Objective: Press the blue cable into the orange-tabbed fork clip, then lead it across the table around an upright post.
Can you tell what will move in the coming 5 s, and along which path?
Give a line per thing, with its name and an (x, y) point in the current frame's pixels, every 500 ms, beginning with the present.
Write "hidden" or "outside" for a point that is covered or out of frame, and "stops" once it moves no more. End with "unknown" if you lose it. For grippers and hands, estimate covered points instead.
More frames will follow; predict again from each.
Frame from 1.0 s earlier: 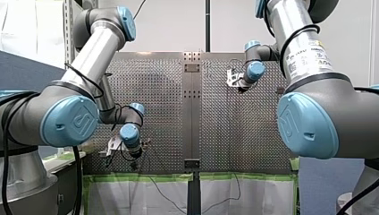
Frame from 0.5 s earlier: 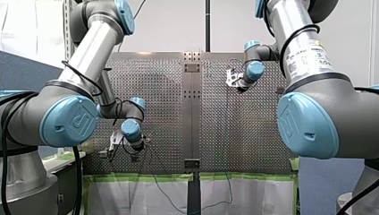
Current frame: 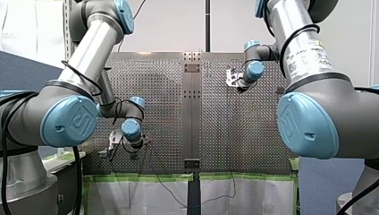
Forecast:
thin blue cable: (193, 186) (193, 187) (193, 187) (193, 188) (193, 190) (190, 193) (186, 196) (182, 199) (184, 199) (180, 199) (176, 200)
robot's left gripper: (139, 144) (137, 143) (137, 149) (137, 148) (138, 149) (139, 145) (140, 144) (139, 145) (140, 145) (138, 147) (133, 151)

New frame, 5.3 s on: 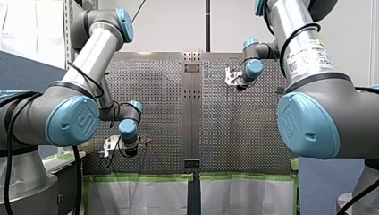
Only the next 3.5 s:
robot's left gripper: (132, 152) (136, 150) (144, 139) (161, 128) stops

